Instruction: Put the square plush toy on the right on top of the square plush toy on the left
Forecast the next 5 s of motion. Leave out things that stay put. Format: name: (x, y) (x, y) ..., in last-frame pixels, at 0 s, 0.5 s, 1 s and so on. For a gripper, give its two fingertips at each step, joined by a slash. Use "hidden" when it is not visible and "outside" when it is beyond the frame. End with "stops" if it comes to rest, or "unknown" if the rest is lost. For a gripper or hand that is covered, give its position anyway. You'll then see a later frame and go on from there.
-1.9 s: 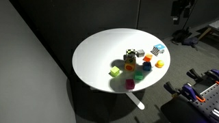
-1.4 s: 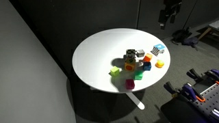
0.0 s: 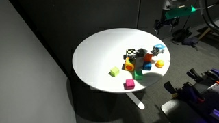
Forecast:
gripper: (170, 32)/(158, 34) (170, 35)/(158, 37) (170, 35)/(158, 38) (171, 36)/(160, 39) (170, 39)/(159, 41) (167, 42)/(157, 45) (165, 43)/(156, 46) (165, 45)/(156, 48) (165, 46)/(157, 49) (163, 47)/(158, 49) (162, 46)/(160, 47)

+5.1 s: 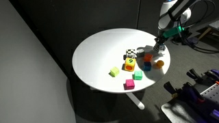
blue-topped patterned plush cube: (159, 47) (154, 43) (150, 40) (149, 40) (149, 40) (149, 40) (146, 40) (141, 39) (136, 39) (133, 40) (132, 42)
gripper: (162, 45)/(160, 46) (158, 40)/(156, 40) (152, 37)/(151, 38) (150, 38)/(150, 39) (151, 38)/(150, 39) (151, 38)/(150, 39) (149, 37)/(148, 38) (142, 36)/(142, 37) (137, 36)/(137, 38) (134, 37)/(134, 39) (133, 40)/(133, 41)

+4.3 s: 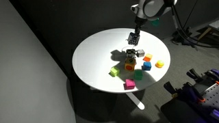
blue-topped patterned plush cube: (134, 39) (132, 41) (132, 43) (132, 46) (132, 47) stops
gripper: (135, 37)/(135, 38) (133, 39)/(133, 40) (133, 41)/(132, 42) (134, 43)/(133, 44) (134, 44)/(134, 45) (133, 45)/(133, 46) (134, 44)/(133, 47) (134, 41)/(133, 48) (134, 38)/(132, 45) (135, 35)/(133, 41) (142, 32)/(138, 39)

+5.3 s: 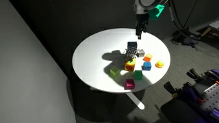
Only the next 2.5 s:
gripper: (145, 32)/(140, 39) (148, 31)/(143, 37) (153, 28)/(147, 34) (159, 26)/(152, 32) (163, 23)/(156, 30) (163, 24)/(156, 30)

